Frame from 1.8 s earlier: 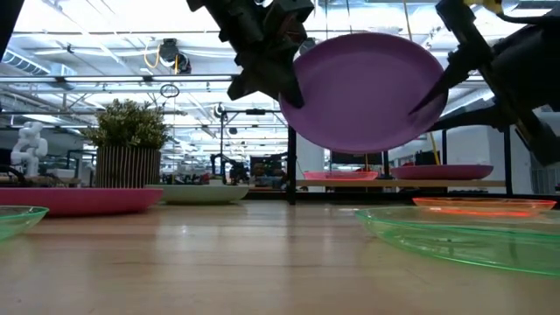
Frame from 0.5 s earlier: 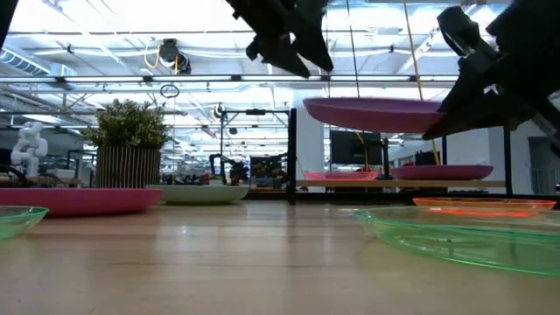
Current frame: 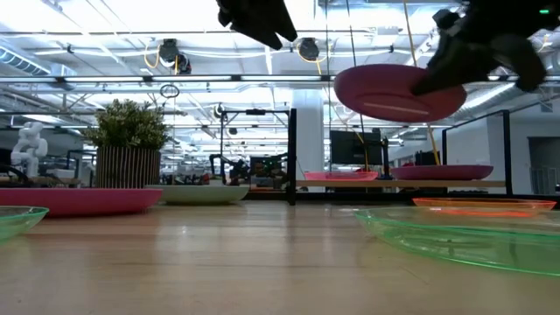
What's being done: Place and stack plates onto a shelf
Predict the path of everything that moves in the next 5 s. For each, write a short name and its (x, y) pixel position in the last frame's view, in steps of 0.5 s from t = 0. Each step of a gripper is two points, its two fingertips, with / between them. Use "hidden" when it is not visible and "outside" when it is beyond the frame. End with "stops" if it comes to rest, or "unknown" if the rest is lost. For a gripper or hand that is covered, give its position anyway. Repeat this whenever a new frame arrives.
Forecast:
purple plate: (400, 93) (403, 121) (421, 140) (432, 148) (436, 150) (440, 154) (442, 163) (441, 166) (443, 166) (446, 166) (441, 168)
robot's left gripper: (281, 47)/(295, 38) (257, 91)/(266, 86) (260, 90)/(274, 82) (260, 89)/(274, 80) (262, 87)/(276, 77) stops
robot's right gripper: (415, 88)/(415, 88) (399, 112)/(399, 112) (411, 134)/(411, 133) (418, 141)/(418, 141) (423, 144)/(423, 143) (426, 146)/(427, 144) (428, 150)/(429, 148) (431, 152)/(432, 152) (424, 164)/(424, 164) (431, 160)/(431, 160) (426, 170)/(426, 170)

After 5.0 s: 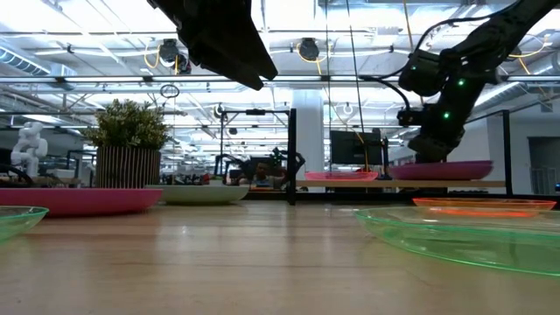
robot's left gripper: (264, 86)/(276, 75) (264, 86)/(276, 75) (264, 86)/(276, 75) (264, 87)/(276, 75) (264, 86)/(276, 76) (247, 101)/(256, 95) (195, 121)/(191, 111) (23, 111)/outside outside outside outside
robot's right gripper: (425, 169)/(425, 169) (420, 161)/(420, 161) (429, 158)/(429, 158) (431, 168)/(431, 168) (420, 142)/(420, 142) (392, 108)/(392, 108) (390, 89)/(390, 89) (385, 73)/(385, 73) (385, 73)/(385, 73) (383, 69)/(383, 69) (385, 62)/(385, 62)

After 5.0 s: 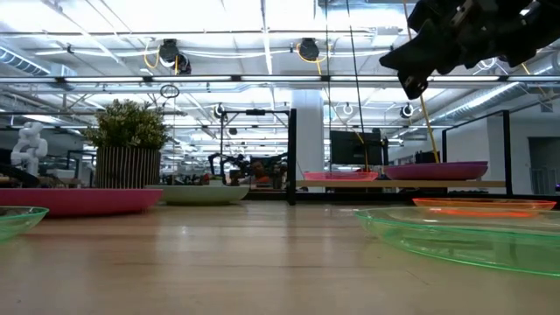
transparent green plate: (9, 222) (9, 222) (4, 196) (11, 209) (46, 191) (192, 112) (303, 39) (327, 52) (341, 91) (347, 121) (344, 116)
robot's left gripper: outside outside outside outside outside (166, 71)/(166, 71) (270, 27)/(270, 27) (289, 46)/(289, 46) (314, 84)/(314, 84) (320, 103)/(320, 103) (314, 95)/(314, 95)
robot's right gripper: (385, 62)/(385, 62) (384, 55)/(384, 55) (384, 53)/(384, 53) (384, 53)/(384, 53) (384, 53)/(384, 53) (382, 49)/(382, 49) (385, 57)/(385, 57) (387, 83)/(387, 83) (405, 95)/(405, 95) (414, 86)/(414, 86) (414, 82)/(414, 82)

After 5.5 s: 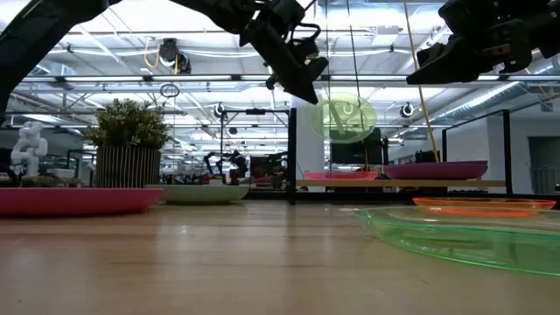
transparent green plate: (343, 118) (353, 113) (363, 107) (370, 104) (372, 103) (371, 101) (372, 100) (378, 96) (374, 94) (372, 96) (358, 89)
robot's left gripper: (316, 103)/(316, 103) (323, 103)/(323, 103) (327, 93)/(327, 93) (329, 84)/(330, 84) (332, 80)/(332, 80) (333, 79)/(333, 79) (332, 80)/(332, 80) (339, 72)/(340, 72) (336, 73)/(343, 72) (318, 57)/(341, 58) (270, 28)/(289, 31)
robot's right gripper: (412, 79)/(412, 79) (412, 79)/(412, 79) (414, 68)/(414, 68) (414, 87)/(414, 87) (417, 88)/(416, 92) (414, 95)/(414, 96) (414, 95)/(415, 97) (411, 98)/(411, 98) (409, 94)/(409, 94) (409, 95)/(409, 95) (390, 100)/(390, 100)

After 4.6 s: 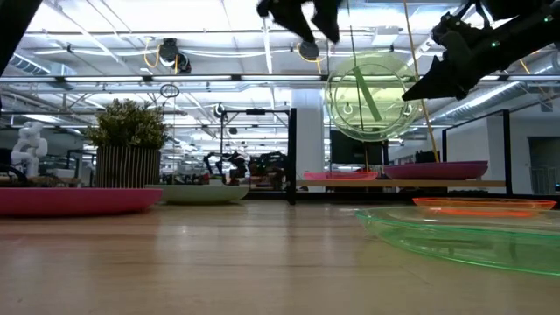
transparent green plate: (372, 96) (355, 87) (346, 116) (339, 154) (337, 167) (337, 173) (335, 174) stops
robot's left gripper: (313, 40)/(336, 40) (261, 34)/(280, 39) (251, 69)/(268, 79) (263, 45)/(282, 49) (263, 38)/(282, 39) (258, 48)/(277, 50) (257, 55)/(278, 57) (257, 56)/(277, 60) (256, 56)/(276, 61) (247, 63)/(265, 71) (201, 139)/(214, 150)
robot's right gripper: (408, 96)/(408, 96) (384, 96)/(384, 96) (369, 125)/(369, 125) (370, 142)/(372, 144) (365, 128)/(371, 134) (371, 136)/(372, 139) (366, 170)/(366, 170) (360, 171)/(360, 171) (359, 169)/(359, 169) (363, 146)/(363, 146) (397, 109)/(397, 109)

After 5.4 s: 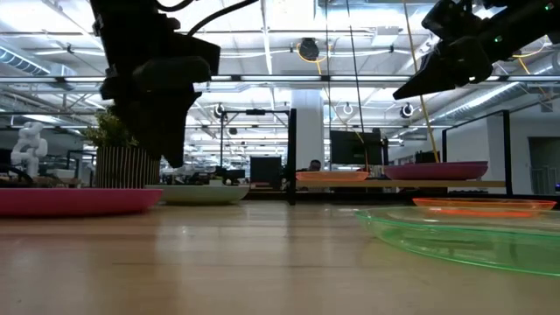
opaque pink plate: (72, 201) (72, 201) (70, 197) (70, 185) (143, 122) (244, 65) (302, 62) (305, 71) (310, 77) (314, 83) (325, 74)
robot's left gripper: (159, 161)/(178, 167) (99, 165)/(121, 174) (51, 216)/(61, 225) (63, 200)/(63, 200) (143, 118)/(142, 118) (211, 66)/(210, 66) (248, 70)/(246, 70) (246, 74)/(245, 75) (246, 74)/(245, 75) (259, 68)/(255, 70) (265, 66)/(262, 67)
robot's right gripper: (400, 94)/(400, 94) (400, 94)/(400, 94) (400, 94)/(400, 94) (400, 94)/(400, 94) (400, 94)/(400, 94) (389, 65)/(389, 65) (389, 69)/(388, 68) (390, 64)/(383, 54) (381, 92)/(376, 85) (381, 109)/(379, 106) (378, 104)/(376, 100)

